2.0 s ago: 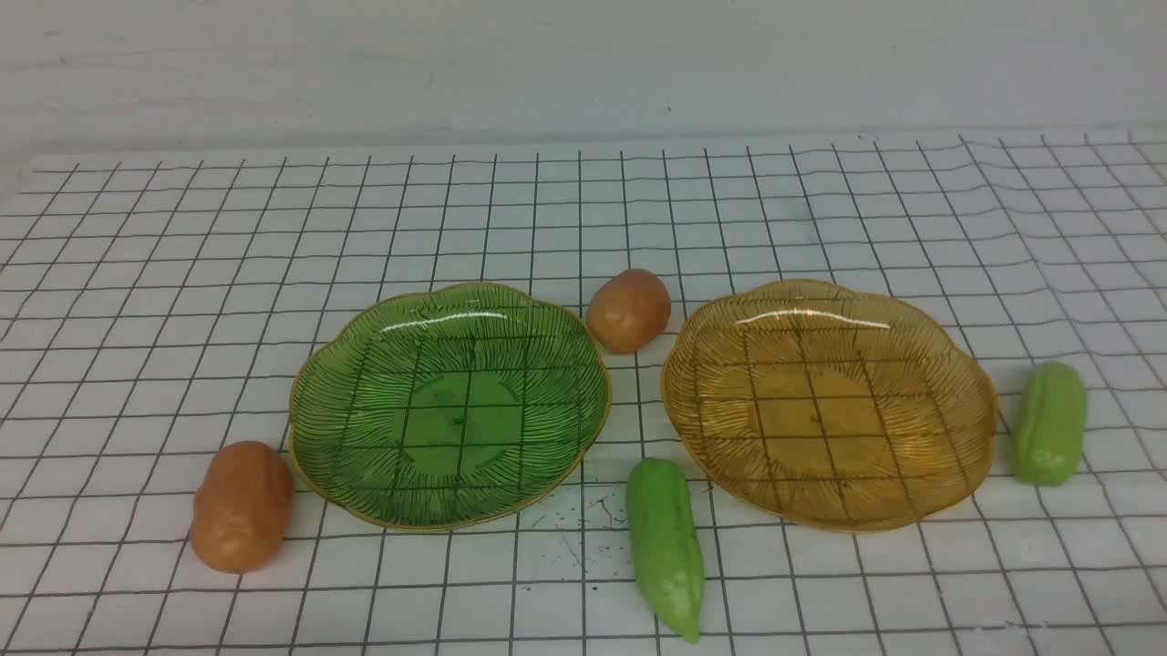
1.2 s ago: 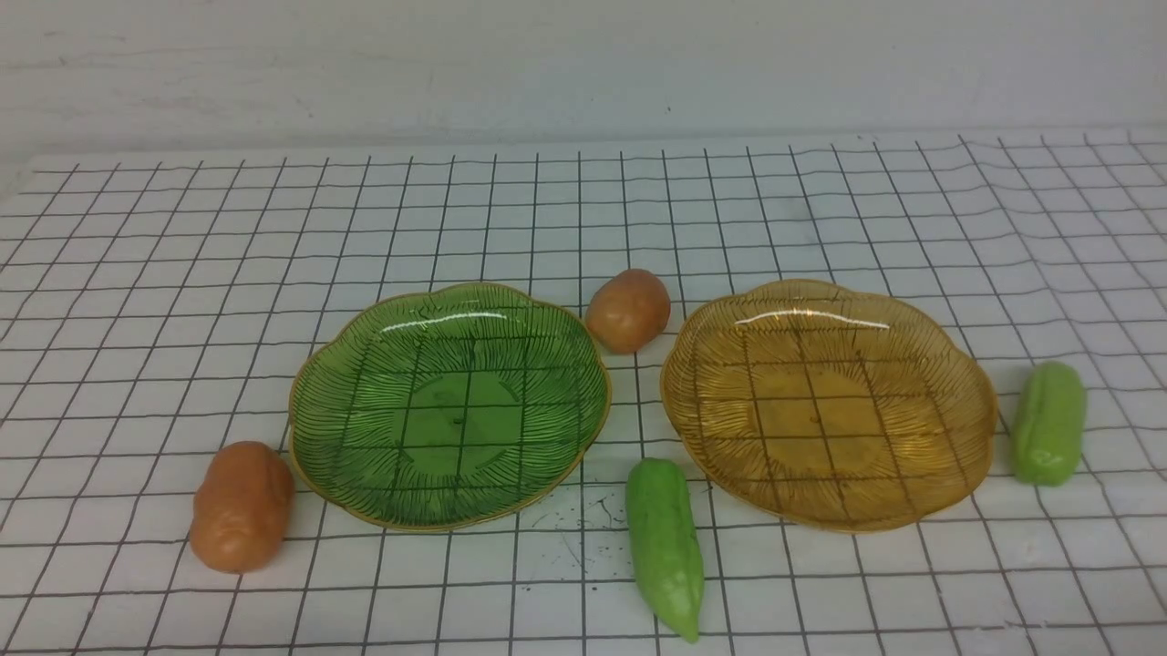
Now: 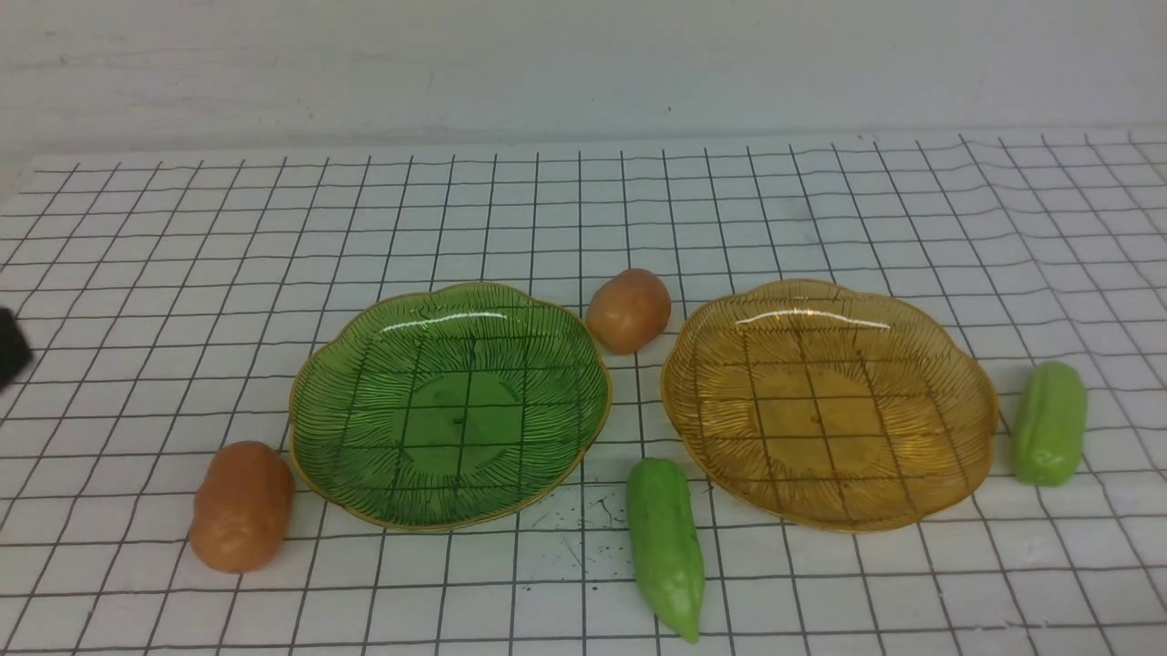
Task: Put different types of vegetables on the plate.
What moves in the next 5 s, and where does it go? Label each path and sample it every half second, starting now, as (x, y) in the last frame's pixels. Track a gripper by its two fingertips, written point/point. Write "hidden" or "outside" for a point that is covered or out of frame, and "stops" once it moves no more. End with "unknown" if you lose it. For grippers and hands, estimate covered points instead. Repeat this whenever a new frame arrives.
large brown potato: (243, 505) (243, 505) (243, 505) (229, 520) (271, 490) (390, 408) (454, 404) (497, 429) (520, 445) stops
green gourd: (666, 545) (666, 545) (666, 545) (666, 545) (666, 545) (666, 545) (666, 545) (683, 561) (769, 495) (938, 404) (878, 440)
robot's left gripper: (157, 426)/(157, 426) (217, 453)/(218, 453) (194, 458)/(271, 458) (190, 521)/(272, 516) (237, 402)/(318, 397) (409, 417)/(474, 427) (388, 398)/(471, 415) (378, 378)/(429, 390) (423, 330)/(423, 330) (576, 247)/(612, 253) (617, 248)/(680, 264)
robot's right gripper: outside outside outside outside (1163, 482)/(1163, 482) (848, 498)/(849, 497) (691, 535)/(740, 518) (638, 561)/(694, 544) (741, 472)/(793, 450) (906, 405)/(960, 413) (865, 410)/(938, 421)

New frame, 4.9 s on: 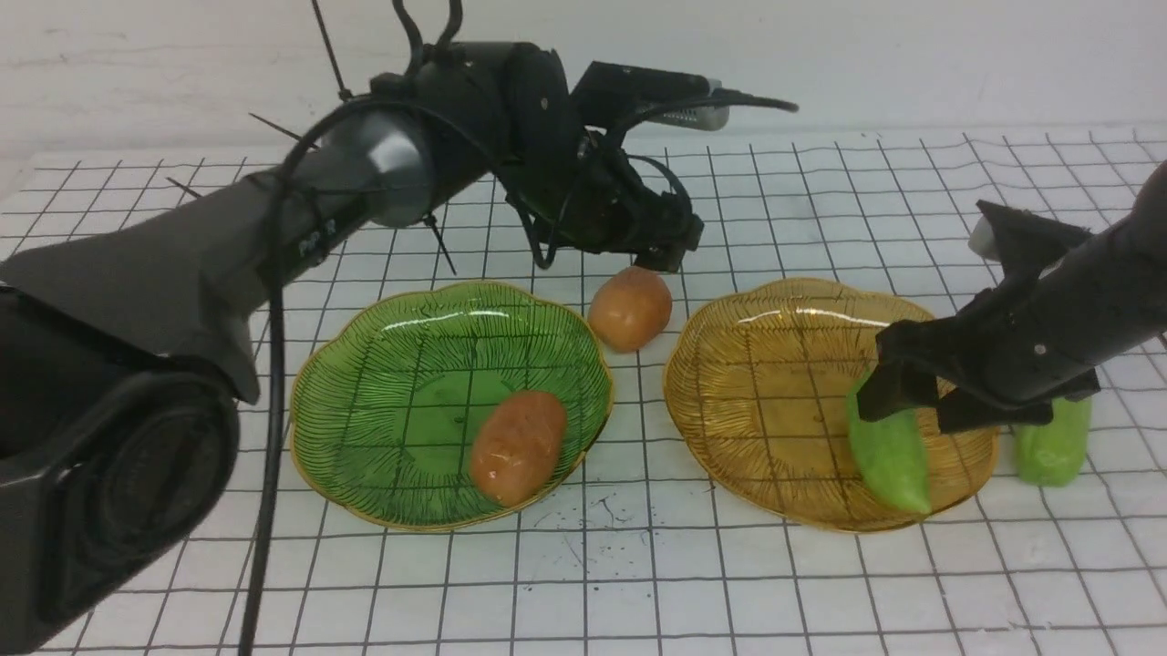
small brown potato: (629, 310) (636, 312) (642, 273) (516, 171) (400, 334) (396, 390) (361, 407) stops
green gourd: (888, 439) (840, 443) (815, 442) stops
green gourd: (1052, 423) (1052, 423) (1052, 423) (1052, 423) (1052, 423) (1035, 409) (949, 342) (908, 375) stops
robot's left gripper: (614, 244)/(678, 260) (606, 289)/(665, 309) (630, 290)/(684, 302) (476, 150)/(539, 165) (374, 323)/(437, 339) (363, 369)/(426, 390) (350, 324)/(381, 336) (273, 178)/(273, 178) (167, 303)/(167, 303) (141, 446)/(141, 446) (170, 392)/(170, 392)
robot's right gripper: (869, 408)/(935, 418) (864, 411)/(938, 420) (877, 405)/(939, 411) (1036, 377)/(1083, 375) (1138, 392)/outside (1024, 427)/(1101, 462) (964, 344)/(1017, 362) (858, 359)/(929, 374) (908, 204)/(950, 209) outside outside

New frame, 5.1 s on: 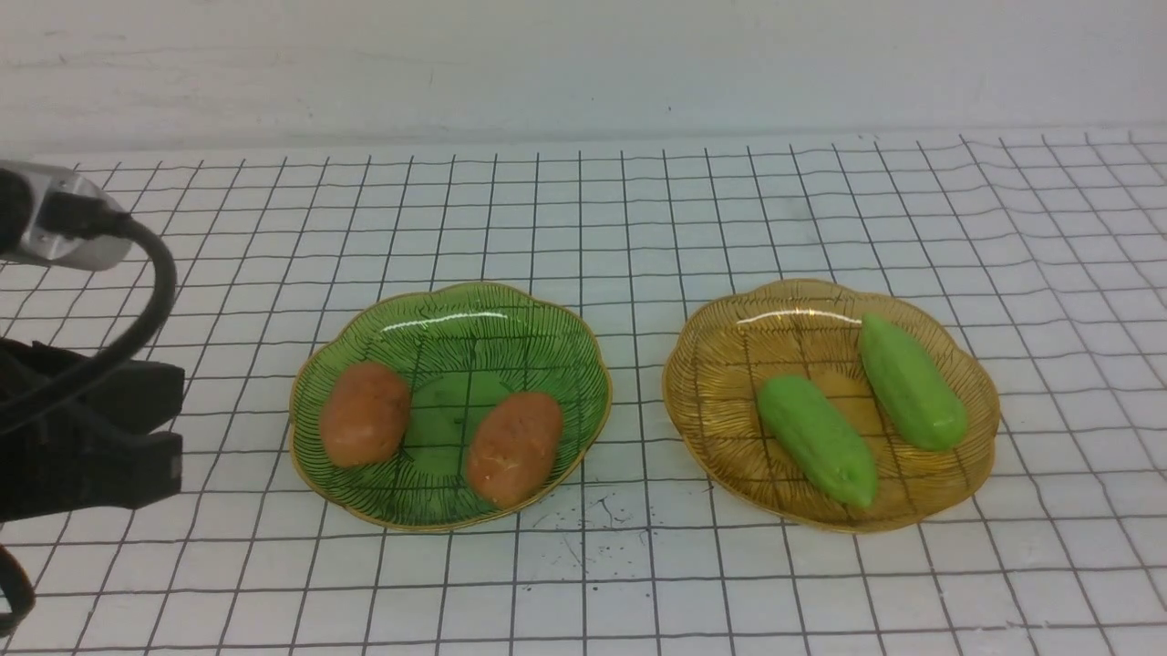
robot's left gripper: (169, 390)/(169, 390) outside outside outside outside stops

